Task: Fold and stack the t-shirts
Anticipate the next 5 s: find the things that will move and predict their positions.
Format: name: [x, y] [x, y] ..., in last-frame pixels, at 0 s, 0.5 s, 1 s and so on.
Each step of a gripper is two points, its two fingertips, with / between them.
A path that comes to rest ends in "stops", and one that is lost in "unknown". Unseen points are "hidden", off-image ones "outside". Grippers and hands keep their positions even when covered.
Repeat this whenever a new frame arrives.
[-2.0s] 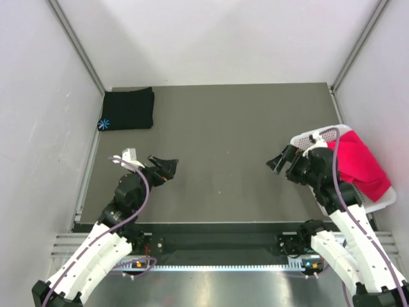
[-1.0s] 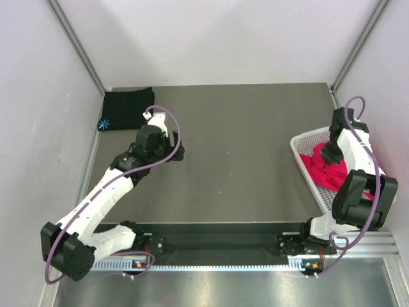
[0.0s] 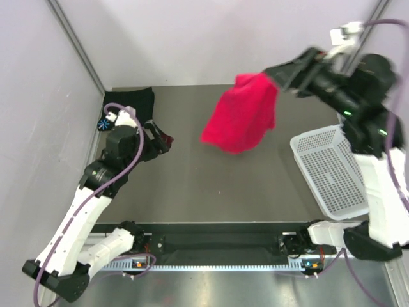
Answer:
red t-shirt: [243, 115] [216, 143] [216, 142] [216, 142] [216, 141] [216, 140] [199, 153] [147, 164] [181, 173] stops
robot's left gripper: [155, 145]/[172, 138] [164, 155]/[174, 149] [176, 185]/[187, 178] [174, 177]/[184, 173] [184, 170]/[186, 169] [181, 162]/[181, 162] [134, 131]/[134, 131] [133, 89]/[134, 89] [193, 123]/[208, 121] [158, 172]/[173, 167] [156, 181]/[170, 174]
robot's right gripper: [263, 69]/[277, 73] [235, 159]/[241, 159] [233, 173]/[241, 172] [236, 178]/[248, 177] [229, 174]/[239, 173] [231, 170]/[231, 170] [211, 163]/[211, 163] [193, 166]/[193, 166] [250, 163]/[255, 164] [245, 185]/[256, 184] [231, 154]/[241, 152]

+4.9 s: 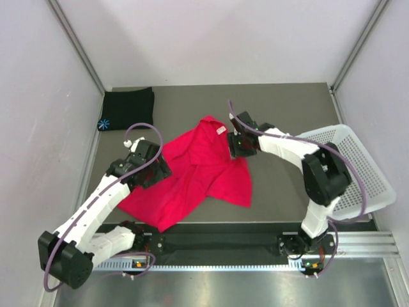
red t-shirt: [184, 175] [183, 172] [211, 148] [213, 145] [215, 140] [215, 140] [214, 140] [214, 140] [217, 139] stops
robot's left gripper: [155, 182]/[169, 174] [157, 168]/[172, 162] [167, 169]/[181, 165] [161, 159]/[173, 153] [154, 149]/[165, 146] [128, 160]/[140, 153] [132, 178]/[142, 171] [133, 178]/[144, 171] [139, 167]/[151, 161] [169, 165]/[176, 164] [179, 150]/[185, 149]
robot's right gripper: [233, 158]/[244, 155] [238, 126]/[238, 126] [272, 103]/[278, 104] [257, 132]/[276, 129] [219, 165]/[232, 161] [173, 187]/[184, 186] [165, 179]/[173, 177] [170, 185]/[170, 185] [176, 131]/[180, 136] [235, 143]/[243, 144] [260, 163]/[269, 163]

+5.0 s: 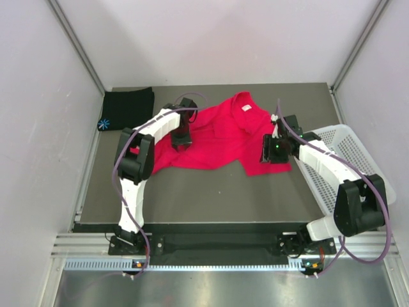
red t-shirt: [217, 139] [217, 139] [217, 139] [217, 139] [217, 139] [217, 139] [217, 139] [212, 140] [209, 142] stops
robot's left gripper: [178, 150]/[184, 150] [175, 151]/[180, 151] [173, 153]/[179, 153] [175, 156]/[180, 156] [176, 156]/[180, 156] [177, 156]/[177, 156] [166, 147]/[166, 147] [131, 153]/[131, 153] [124, 158]/[124, 158] [129, 158]/[129, 158] [130, 158]/[130, 158]
robot's right gripper: [262, 161]/[271, 162] [262, 161]/[271, 162] [262, 164]/[271, 165] [263, 167]/[272, 168] [263, 169]/[272, 170] [263, 170]/[272, 171] [269, 173]/[277, 174] [267, 168]/[276, 168] [261, 174]/[270, 175] [257, 179]/[263, 180] [263, 178]/[263, 178]

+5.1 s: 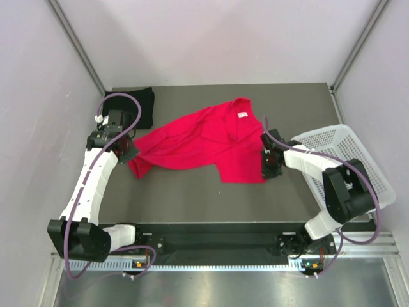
red t-shirt: [208, 143] [195, 132] [199, 133] [203, 137] [208, 140] [213, 151] [204, 144] [202, 144] [203, 146] [204, 154] [204, 157]
robot's left gripper: [130, 158]/[130, 158] [110, 132]/[110, 132] [74, 77]/[74, 77] [47, 79]/[47, 79] [38, 84]/[38, 84] [104, 102]/[104, 102] [113, 118]/[113, 118] [115, 105]/[115, 105] [118, 120]/[118, 120] [117, 135]/[117, 135] [118, 142]/[118, 142]
robot's right gripper: [265, 177]/[265, 177] [278, 112]/[278, 112] [314, 41]/[314, 41] [384, 34]/[384, 34] [402, 36]/[402, 36] [290, 46]/[290, 46] [249, 65]/[249, 65] [249, 56]/[249, 56] [257, 78]/[257, 78] [265, 96]/[265, 96] [263, 113]/[263, 113]

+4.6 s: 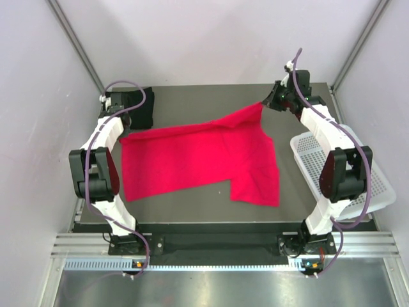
robot's left gripper: [117, 138]/[117, 138] [118, 144]/[118, 144] [117, 157]/[126, 154] [109, 148]/[116, 142] [121, 146]/[126, 142] [122, 146]/[126, 142] [123, 145]/[126, 142] [124, 145]/[126, 143] [119, 142]/[122, 140] [123, 144]/[125, 142] [124, 143]/[124, 143]
robot's right gripper: [263, 103]/[263, 103] [263, 118]/[263, 118] [264, 130]/[265, 130] [257, 115]/[264, 116] [253, 115]/[257, 116] [253, 111]/[258, 111] [253, 111]/[257, 112] [254, 116]/[258, 116] stops

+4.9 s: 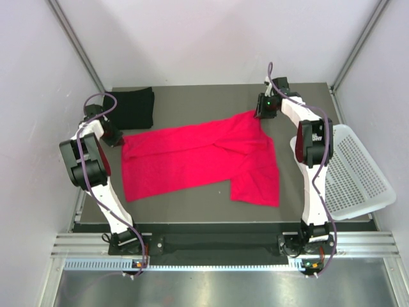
robot's left gripper: [124, 143]/[124, 143] [124, 143]/[124, 143] [121, 139]/[121, 139] [120, 141]/[120, 141] [120, 137]/[120, 137] [120, 135]/[120, 135] [119, 135]/[119, 135] [117, 132]/[117, 132] [117, 127]/[117, 127] [101, 130]/[106, 124] [119, 168]/[124, 163]
robot's right gripper: [255, 117]/[260, 118] [256, 118]/[258, 118] [256, 115]/[256, 115] [261, 107]/[261, 107] [260, 109]/[260, 109] [260, 109]/[260, 109] [259, 110]/[259, 110] [260, 110]/[260, 110] [259, 109]/[259, 109] [265, 101]/[272, 104] [260, 146]/[270, 147]

